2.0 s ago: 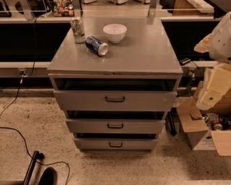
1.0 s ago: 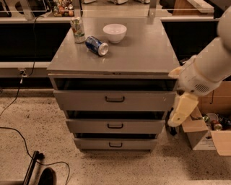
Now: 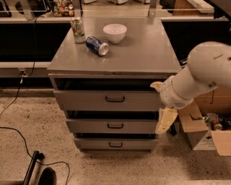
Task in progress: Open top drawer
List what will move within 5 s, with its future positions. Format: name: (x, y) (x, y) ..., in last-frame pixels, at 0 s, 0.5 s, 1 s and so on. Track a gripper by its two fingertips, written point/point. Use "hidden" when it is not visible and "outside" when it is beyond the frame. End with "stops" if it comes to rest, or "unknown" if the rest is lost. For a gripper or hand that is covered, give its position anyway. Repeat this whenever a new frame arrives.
gray drawer with black handle: (115, 95) (115, 95) (115, 95) (115, 95) (115, 95) (115, 95) (115, 95) (115, 95) (115, 98) (115, 101) (115, 101)
robot gripper with yellow fingers: (151, 85)/(159, 133) (148, 86)/(157, 132) (145, 87)/(155, 132) (144, 87)/(156, 128) (147, 86)/(160, 124) (148, 86)/(159, 120) (149, 88)/(156, 116) (149, 91)/(154, 114) (148, 94)/(156, 120) (146, 95)/(158, 125) (144, 93)/(161, 128)

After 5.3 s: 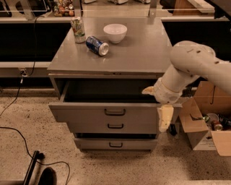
gray drawer with black handle: (115, 102) (115, 102) (115, 102) (115, 104) (115, 107) (115, 109) stops
robot gripper with yellow fingers: (143, 92)/(162, 131) (139, 97)/(156, 131) (138, 102)/(151, 129) (140, 107)/(152, 131) (143, 111)/(154, 133) (142, 112)/(156, 133) (138, 102)/(159, 130) (135, 96)/(152, 122) (136, 101)/(145, 114) (138, 109)/(140, 110) (137, 113)/(139, 115)

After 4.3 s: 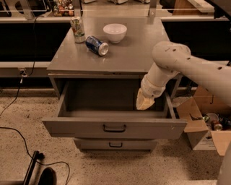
gray drawer with black handle: (115, 110) (115, 110) (115, 110) (115, 111) (115, 115) (115, 118) stops
robot gripper with yellow fingers: (138, 108)/(140, 109) (138, 112)/(139, 113) (137, 116)/(139, 118) (136, 120)/(138, 122) (137, 126)/(139, 127) (139, 131)/(141, 132) (143, 126)/(145, 128) (149, 116)/(151, 118) (151, 109)/(153, 111) (149, 105)/(152, 112) (146, 100)/(153, 119)

